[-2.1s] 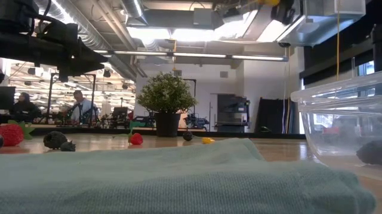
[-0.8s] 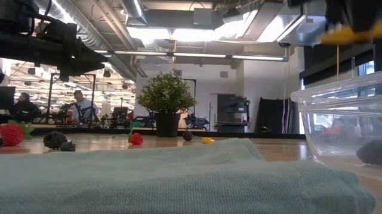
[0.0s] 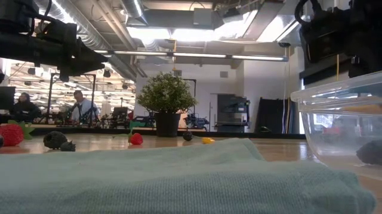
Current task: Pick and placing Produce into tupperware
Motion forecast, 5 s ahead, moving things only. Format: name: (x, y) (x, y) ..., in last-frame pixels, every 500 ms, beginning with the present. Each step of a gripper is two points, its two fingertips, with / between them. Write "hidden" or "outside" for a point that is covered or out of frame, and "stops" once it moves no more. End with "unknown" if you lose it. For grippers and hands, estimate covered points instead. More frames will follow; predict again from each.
robot's right gripper: outside outside outside outside (210, 22)/(213, 32) (199, 83)/(207, 87) (196, 111)/(206, 113) (200, 128)/(211, 129) (206, 142)/(218, 142) (207, 148)/(218, 148) (208, 149)/(216, 149)

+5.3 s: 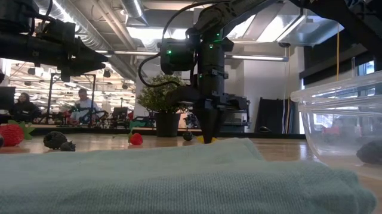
yellow baby corn: (207, 140) (197, 137) (189, 135) hidden hidden hidden (365, 127) (369, 128) (375, 130) (372, 156) (372, 162)
robot's right gripper: (212, 149)/(213, 149) (212, 149)/(213, 149) (184, 114)/(184, 114) outside outside (365, 5)/(366, 7) outside outside outside outside outside

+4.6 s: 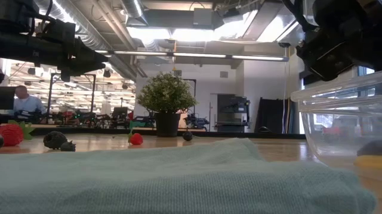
robot's right gripper: outside outside (225, 3)/(235, 22) outside/(176, 4) (181, 36)/(186, 47) (178, 79)/(185, 86) (180, 122)/(186, 125) (183, 132)/(189, 133) (184, 133)/(189, 134) (187, 141)/(192, 140) (189, 141)/(192, 141)

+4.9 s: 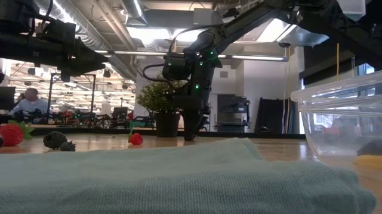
small dark berry: (189, 136) (187, 126) (179, 74) hidden hidden hidden hidden hidden hidden hidden hidden
robot's right gripper: (188, 141)/(192, 141) (190, 142)/(192, 141) (178, 75)/(180, 80) outside/(241, 6) (338, 42)/(336, 51) outside outside outside (262, 17)/(258, 29) outside/(175, 7) (146, 66)/(148, 71)

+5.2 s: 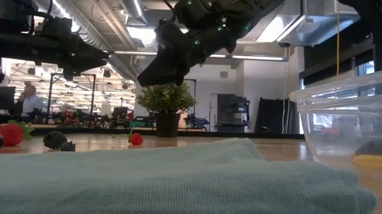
yellow baby corn: (372, 162) (372, 162) (372, 162) (372, 162) (372, 162) (372, 162) (372, 162) (369, 161) (359, 156) (350, 152) (341, 151)
small red strawberry: (136, 139) (136, 139) (136, 139) (136, 139) (136, 139) (138, 134) (172, 64) (197, 12) hidden hidden hidden
clear plastic tupperware: (344, 124) (344, 124) (344, 124) (344, 124) (344, 124) (344, 124) (344, 124) (343, 123) (340, 120) (337, 116) (335, 115)
dark lumpy produce piece: (372, 153) (372, 153) (372, 153) (372, 153) (372, 153) (372, 153) (372, 153) (369, 153) (357, 150) (345, 147) (335, 146)
robot's right gripper: (139, 78)/(141, 83) (135, 80)/(138, 84) (134, 79)/(138, 85) (122, 112)/(127, 115) (129, 146)/(133, 146) (133, 150)/(135, 149) (139, 78)/(142, 82) outside/(222, 9) (364, 24)/(351, 43) outside outside

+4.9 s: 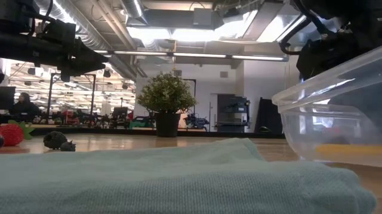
yellow baby corn: (343, 149) (337, 157) stops
dark lumpy produce piece: (337, 145) (331, 148) stops
robot's left gripper: (105, 66)/(107, 61) (105, 66)/(107, 61) (105, 66)/(107, 61) (105, 66)/(107, 61) (105, 66)/(107, 60) (106, 61)/(108, 54) (106, 61)/(108, 54) (108, 58)/(106, 45) (107, 43)/(101, 29) (99, 43)/(91, 30) (86, 76)/(70, 66)
robot's right gripper: outside outside outside outside (377, 38)/(347, 88) outside/(232, 17) (222, 17)/(224, 31) (224, 26)/(222, 38) (229, 31)/(226, 46) stops

